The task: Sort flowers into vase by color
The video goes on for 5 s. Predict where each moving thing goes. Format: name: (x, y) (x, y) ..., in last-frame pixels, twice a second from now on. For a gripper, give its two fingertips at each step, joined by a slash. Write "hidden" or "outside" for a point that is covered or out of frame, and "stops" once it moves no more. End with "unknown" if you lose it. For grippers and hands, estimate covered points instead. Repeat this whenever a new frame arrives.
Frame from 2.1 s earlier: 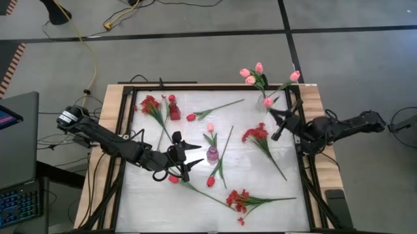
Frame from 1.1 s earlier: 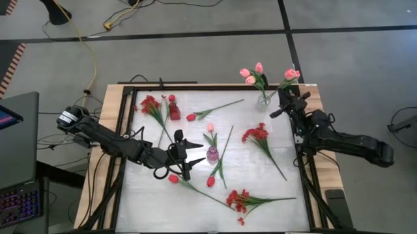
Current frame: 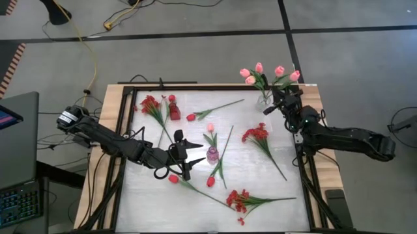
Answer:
pink tulip: (274, 83) (270, 83) (269, 85) (268, 87) (267, 92) stops
robot's right gripper: (272, 86)/(272, 86) (268, 88)/(268, 88) (267, 89)/(267, 89) (267, 91)/(268, 91) (266, 95)/(266, 94) (264, 96)/(267, 94) (256, 108)/(263, 101) (254, 132)/(257, 124) (248, 151)/(250, 142) (233, 162)/(235, 154) (217, 157)/(222, 150)

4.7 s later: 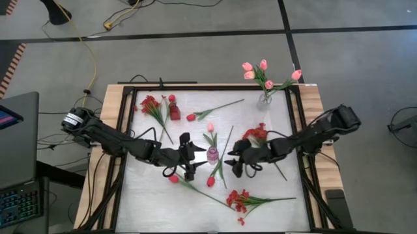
pink tulip: (216, 152) (216, 152) (216, 152) (216, 152) (218, 150) (229, 129) (234, 123) (239, 121) (238, 123) (218, 142) (207, 147)
red tulip: (220, 159) (220, 159) (220, 159) (220, 159) (227, 155) (239, 140) (248, 146) (250, 147) stops
robot's left gripper: (206, 150)/(207, 161) (198, 149)/(201, 159) (197, 147)/(199, 157) (195, 145)/(197, 156) (195, 145)/(197, 156) (195, 145)/(197, 155) (195, 145)/(198, 155) (195, 146)/(198, 156) (209, 155)/(210, 167) (222, 161)/(221, 173) (223, 159)/(223, 170)
robot's right gripper: (225, 162)/(228, 154) (214, 153)/(219, 147) (218, 161)/(223, 155) (214, 160)/(218, 154) (224, 152)/(224, 152) (234, 137)/(234, 137) (236, 132)/(236, 132) (240, 121)/(240, 121) (239, 132)/(239, 132) (223, 152)/(223, 152) (216, 153)/(216, 152)

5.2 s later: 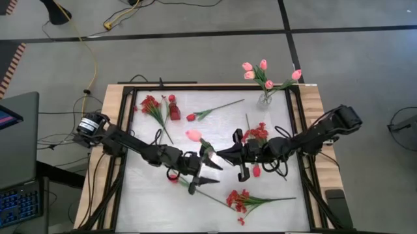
pink tulip: (208, 148) (210, 147) (211, 145) (213, 140) (214, 138) (213, 139) (211, 140) (215, 140) (222, 141) (225, 141) (229, 138)
robot's left gripper: (223, 169)/(220, 180) (219, 157)/(219, 169) (222, 153)/(223, 164) (224, 152)/(223, 164) (225, 148)/(225, 157) (225, 154)/(225, 155) (223, 156)/(223, 156) (215, 154)/(215, 154) (222, 157)/(222, 157) (223, 156)/(223, 156) (222, 152)/(222, 154)
robot's right gripper: (217, 152)/(217, 152) (218, 152)/(218, 152) (219, 151)/(219, 151) (220, 146)/(220, 146) (221, 146)/(221, 146) (220, 147)/(220, 146) (220, 150)/(220, 146) (223, 153)/(223, 140) (221, 157)/(220, 144) (221, 155)/(220, 145) (221, 148)/(221, 148)

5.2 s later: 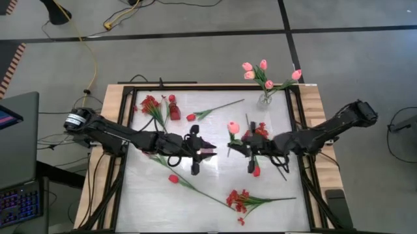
pink tulip: (233, 137) (272, 118) (280, 94) (281, 80) (281, 76) (281, 77) (277, 78) (271, 79) (270, 79) (267, 78) (267, 76)
robot's left gripper: (216, 148)/(217, 154) (208, 144)/(210, 151) (205, 142)/(207, 148) (206, 143)/(207, 149) stops
robot's right gripper: (227, 145)/(227, 145) (264, 119)/(265, 119) (276, 99)/(276, 99) (274, 85)/(275, 85) (276, 78)/(276, 78) (275, 79)/(275, 79) (273, 81)/(274, 81) (268, 85)/(269, 85) (267, 85)/(270, 84) (267, 89)/(275, 87) (262, 99)/(268, 94)

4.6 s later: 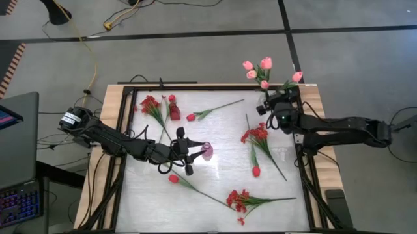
robot's left gripper: (205, 144)/(207, 150) (206, 146)/(207, 152) (206, 147)/(207, 153) (206, 159)/(206, 165) (202, 157)/(203, 163) (185, 146)/(187, 151) (168, 125)/(172, 128) (167, 128)/(171, 130) (201, 133)/(202, 138) (204, 137)/(203, 143) (192, 128)/(192, 134)
robot's right gripper: (267, 92)/(275, 88) (260, 102)/(266, 96) (254, 124)/(258, 117) (254, 155)/(255, 148) (259, 171)/(259, 163) (256, 167)/(257, 159) (253, 164)/(255, 156) (253, 165)/(254, 157) (250, 156)/(252, 148) (249, 154)/(247, 147) (257, 150)/(251, 148)

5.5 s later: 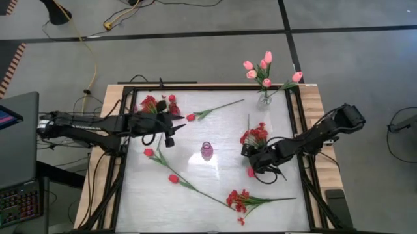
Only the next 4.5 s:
red tulip: (250, 149) (248, 149) (248, 150) (247, 149) (244, 141) (243, 126) (236, 123) (227, 124) stops
robot's left gripper: (184, 118)/(186, 124) (178, 119)/(180, 124) (181, 121)/(182, 127) (182, 117)/(183, 123) (183, 118)/(184, 124) (193, 126)/(192, 133) (214, 128)/(213, 135) (222, 129)/(221, 135) (221, 126)/(221, 132) (221, 129)/(221, 129)
robot's right gripper: (251, 153)/(246, 151) (244, 147)/(243, 145) (251, 148)/(245, 145) (248, 147)/(243, 145) (241, 144)/(241, 144) (235, 131)/(234, 130) (222, 128)/(222, 127) (218, 129)/(218, 128) stops

